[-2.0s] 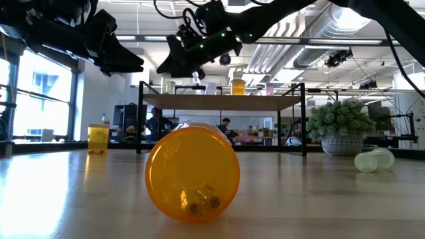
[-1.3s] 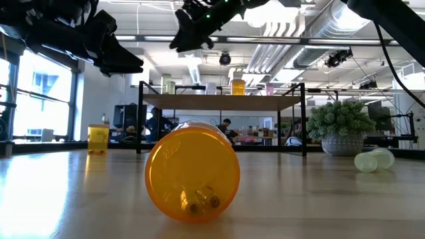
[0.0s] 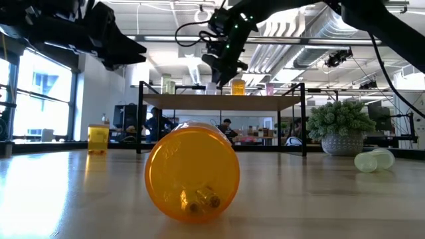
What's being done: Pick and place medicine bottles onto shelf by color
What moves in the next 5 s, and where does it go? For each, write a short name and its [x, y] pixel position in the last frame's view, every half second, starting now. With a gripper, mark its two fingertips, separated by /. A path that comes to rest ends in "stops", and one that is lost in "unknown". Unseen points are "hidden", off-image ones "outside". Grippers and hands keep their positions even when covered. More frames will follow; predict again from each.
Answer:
robot's left gripper: [146, 59]/[147, 51] [146, 61]/[146, 54] [146, 61]/[147, 53] [146, 61]/[146, 54] [146, 62]/[146, 54] [145, 66]/[145, 59] [145, 57]/[143, 48] [146, 33]/[138, 17] [138, 28]/[122, 7] [131, 41]/[110, 20] [136, 49]/[118, 33]
robot's right gripper: [212, 87]/[219, 87] [214, 92]/[220, 92] [209, 90]/[216, 91] [210, 78]/[216, 79] [221, 64]/[226, 66] [231, 53]/[234, 55] [251, 62]/[254, 63] [291, 61]/[296, 66] [272, 73]/[279, 82] [224, 53]/[229, 68] [205, 78]/[208, 84]

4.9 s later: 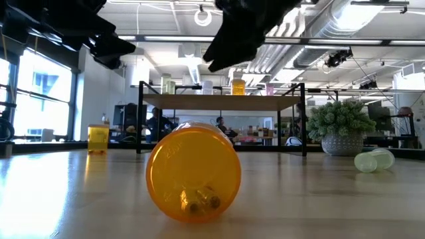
clear pill bottle with white cap: hidden hidden hidden hidden hidden [181, 51] hidden hidden hidden hidden [151, 1]
robot's left gripper: [134, 48]/[116, 31] [136, 51]/[119, 34] [136, 51]/[118, 34] [136, 51]/[119, 34] [137, 50]/[122, 34] [143, 45]/[130, 30] [155, 14]/outside outside outside outside outside
robot's right gripper: [205, 64]/[210, 73] [209, 123]/[210, 124] [211, 155]/[211, 153] [213, 158]/[213, 157] [212, 139]/[213, 140] [193, 55]/[194, 61] outside/[165, 2] outside outside outside outside

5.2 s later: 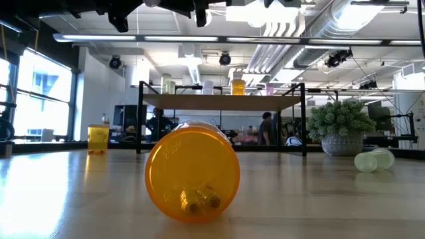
clear pill bottle with white cap: [151, 1] [148, 9] [138, 62] [138, 70] [141, 69] [147, 61] [147, 62] [147, 62] [147, 62] [170, 48] [193, 33]
robot's left gripper: outside [158, 11]/[156, 2] [147, 66]/[145, 61] [148, 75]/[146, 71] [151, 74]/[149, 69] [155, 65]/[154, 61] stops
robot's right gripper: outside [151, 21]/[160, 36] [169, 51]/[179, 63] outside/[161, 9] [138, 39]/[148, 52] [137, 41]/[148, 56] [139, 44]/[146, 54] [141, 46]/[146, 53] [142, 46]/[146, 53] [162, 30]/[166, 36] [191, 10]/[195, 14]

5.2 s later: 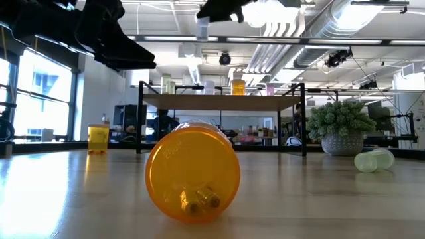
clear pill bottle with white cap: [203, 27] [203, 48] [203, 68] [203, 84] stops
robot's right gripper: [198, 18]/[202, 22] [203, 61]/[207, 64] [195, 71]/[201, 75] [198, 76]/[203, 79] [198, 77]/[206, 82] [199, 61]/[208, 68] [208, 36]/[216, 43] [206, 49]/[216, 56] [205, 70]/[215, 76] [203, 80]/[214, 85] [201, 78]/[212, 84]

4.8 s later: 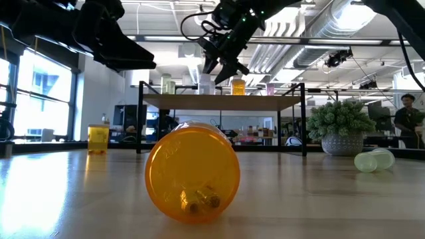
robot's left gripper: [156, 66]/[154, 59] [156, 66]/[154, 59] [156, 66]/[154, 59] [155, 68]/[153, 62] [155, 69]/[153, 63] [154, 70]/[152, 65] [152, 74]/[149, 69] [147, 72]/[141, 64] [126, 87]/[123, 76] [102, 100]/[104, 91] [79, 115]/[87, 110]
robot's right gripper: [202, 79]/[213, 85] [200, 77]/[211, 84] [198, 76]/[208, 83] [199, 65]/[209, 72] [201, 47]/[209, 55] [203, 34]/[209, 44] [198, 47]/[204, 55] [203, 51]/[209, 59] [214, 55]/[219, 60] [222, 61]/[226, 64] [225, 42]/[229, 47]

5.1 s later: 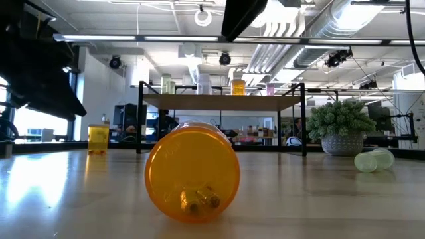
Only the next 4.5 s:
robot's left gripper: [76, 118]/[85, 113] [73, 120]/[87, 118] [72, 123]/[86, 121] [75, 119]/[90, 118] [80, 119]/[96, 119] [85, 123]/[100, 123] [90, 130]/[106, 131] [92, 131]/[108, 132] [92, 133]/[107, 134] [94, 133]/[105, 134]
robot's right gripper: [226, 38]/[230, 43] [223, 45]/[228, 48] [220, 49]/[226, 52] [217, 55]/[224, 57] [210, 59]/[219, 61] [208, 58]/[217, 61] stops

